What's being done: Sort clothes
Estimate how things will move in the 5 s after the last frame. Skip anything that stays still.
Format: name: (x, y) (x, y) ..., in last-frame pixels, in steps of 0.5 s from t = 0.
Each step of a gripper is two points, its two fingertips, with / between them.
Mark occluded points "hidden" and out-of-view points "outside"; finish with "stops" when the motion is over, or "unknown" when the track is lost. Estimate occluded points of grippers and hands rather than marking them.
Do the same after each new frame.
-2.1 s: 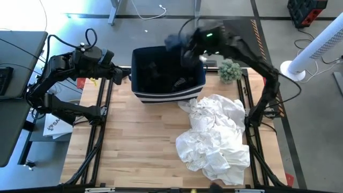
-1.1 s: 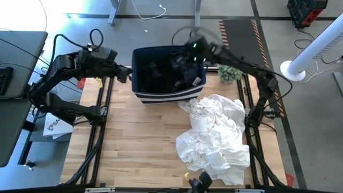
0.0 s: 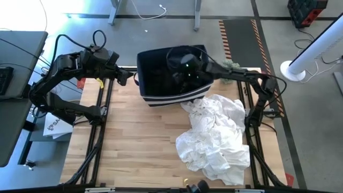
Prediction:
dark blue-gray garment: (183, 80) (180, 77) (177, 66) (181, 71) (183, 75) stops
white sock: (200, 110) (200, 110) (200, 110) (200, 110) (200, 110) (200, 110) (200, 110) (199, 109) (190, 95) (185, 78) (184, 64)
robot's left gripper: (129, 72)/(133, 74) (130, 74)/(133, 77) (144, 101)/(146, 106) (141, 90)/(144, 95) (141, 94)/(144, 98) (138, 91)/(141, 95) (139, 94)/(142, 99) stops
robot's right gripper: (177, 72)/(182, 69) (171, 66)/(176, 63) (175, 58)/(180, 51) (182, 68)/(189, 61) (179, 67)/(184, 58) (201, 121)/(204, 110) (202, 113)/(208, 107) (206, 114)/(206, 113) (194, 96)/(194, 96) (188, 19)/(188, 19) (181, 46)/(181, 46)

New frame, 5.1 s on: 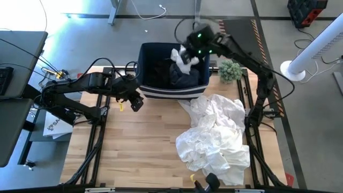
white sock: (183, 61) (186, 64) (186, 64) (188, 65) (189, 66) stops
robot's left gripper: (139, 94)/(143, 98) (139, 93)/(143, 98) (139, 93)/(143, 98) (139, 93)/(143, 97) (139, 94)/(142, 98) (139, 93)/(143, 98) (139, 94)/(143, 98) (145, 92)/(148, 95) (149, 90)/(152, 94) stops
robot's right gripper: (184, 53)/(184, 53) (192, 66)/(195, 64) (183, 49)/(187, 46) (182, 86)/(186, 84) (181, 67)/(184, 63) (212, 103)/(215, 99) (206, 108)/(209, 105) (197, 110)/(198, 110) (199, 108)/(199, 108) (197, 112)/(201, 107) (190, 111)/(190, 111)

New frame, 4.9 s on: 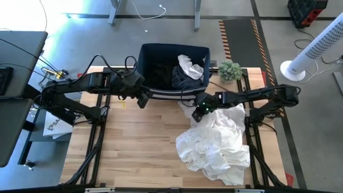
white sock: (195, 109) (183, 92) (178, 90) (171, 83) (158, 55) (156, 72) stops
white lace-trimmed garment: (213, 150) (213, 150) (213, 150) (213, 150) (213, 150) (213, 150) (213, 151) (214, 153) (214, 151) (192, 114) (189, 88)
crumpled white shirt: (217, 125) (217, 125) (217, 125) (217, 125) (217, 125) (217, 125) (217, 125) (217, 127) (217, 126) (210, 124) (204, 126)
robot's left gripper: (149, 90)/(153, 94) (159, 85)/(161, 90) (174, 74)/(178, 83) (177, 80)/(177, 80) (160, 48)/(161, 49) (149, 61)/(154, 64) (148, 72)/(152, 77) (152, 78)/(156, 83) (154, 79)/(158, 85) (170, 71)/(170, 79) (192, 80)/(190, 90)
robot's right gripper: (193, 113)/(193, 112) (185, 86)/(185, 86) (179, 80)/(179, 80) (179, 81)/(179, 81) (188, 75)/(188, 74) (191, 90)/(191, 89) (208, 124)/(210, 122) (205, 135)/(206, 130) (197, 127)/(197, 126) (192, 69)/(192, 69) (186, 47)/(186, 47)

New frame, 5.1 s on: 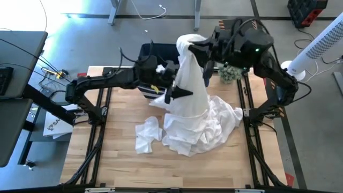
white lace-trimmed garment: (189, 84) (175, 64) (161, 43) (165, 55) (169, 73) (168, 73) stops
robot's left gripper: (195, 85)/(193, 95) (194, 65)/(194, 65) outside/(159, 0) (178, 36)/(179, 36) (164, 77)/(166, 79) (157, 67)/(160, 70) (177, 63)/(180, 66) (170, 69)/(173, 72) (169, 57)/(172, 60) (156, 78)/(157, 83) (145, 118)/(144, 122)
robot's right gripper: (188, 43)/(188, 43) (200, 33)/(200, 31) (209, 31)/(212, 23) (205, 40)/(208, 32) (203, 46)/(206, 39) (213, 50)/(216, 45) (218, 50)/(223, 44) (215, 57)/(220, 53) (215, 59)/(220, 54) (209, 80)/(212, 73) (203, 86)/(206, 78)

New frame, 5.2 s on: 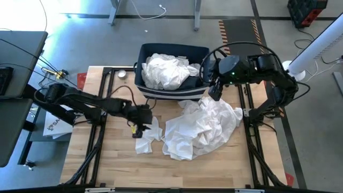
white sock: (151, 129) (153, 128) (162, 108) (168, 86) (168, 75) (169, 64) (169, 61) stops
white sock: (143, 139) (144, 139) (145, 138) (145, 138) (145, 138) (145, 138) (145, 138) (145, 136) (148, 126) (158, 89) (157, 86)
robot's left gripper: (151, 124)/(151, 129) (155, 128)/(154, 130) (157, 112)/(157, 113) (165, 51)/(165, 51) (164, 62)/(167, 65) (145, 82)/(149, 87) (140, 123)/(139, 129) (146, 127)/(145, 133) (147, 122)/(147, 122) (150, 84)/(150, 85) (149, 74)/(149, 74)
robot's right gripper: (204, 84)/(208, 77) (205, 83)/(209, 76) (205, 80)/(210, 72) (205, 76)/(210, 70) (203, 76)/(208, 70) (204, 68)/(209, 62) (204, 66)/(209, 59) (203, 68)/(208, 62) (197, 63)/(202, 57) (166, 78)/(167, 69) (153, 85)/(153, 83)

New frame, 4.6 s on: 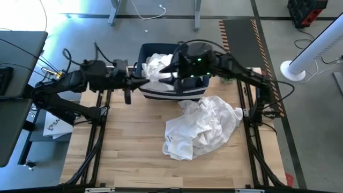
white sock: (156, 86) (157, 86) (184, 58) (192, 62) stops
white sock: (178, 133) (178, 133) (178, 133) (178, 133) (178, 133) (178, 133) (178, 133) (178, 133) (179, 134) (180, 112) (183, 56)
robot's left gripper: (150, 80)/(150, 80) (149, 75)/(149, 77) (139, 77)/(140, 80) (139, 79)/(140, 81) (140, 82)/(141, 85) (140, 83)/(141, 86) (140, 84)/(141, 86) (140, 84)/(141, 86) (140, 87)/(141, 90) (140, 87)/(141, 89) (141, 84)/(142, 87)
robot's right gripper: (160, 81)/(161, 72) (154, 79)/(154, 79) (185, 51)/(185, 51) (193, 57)/(196, 54) (183, 58)/(187, 55) (185, 79)/(189, 76) (183, 72)/(185, 66) (193, 131)/(192, 125) (200, 136)/(200, 133) (188, 115)/(188, 115) (193, 29)/(193, 29)

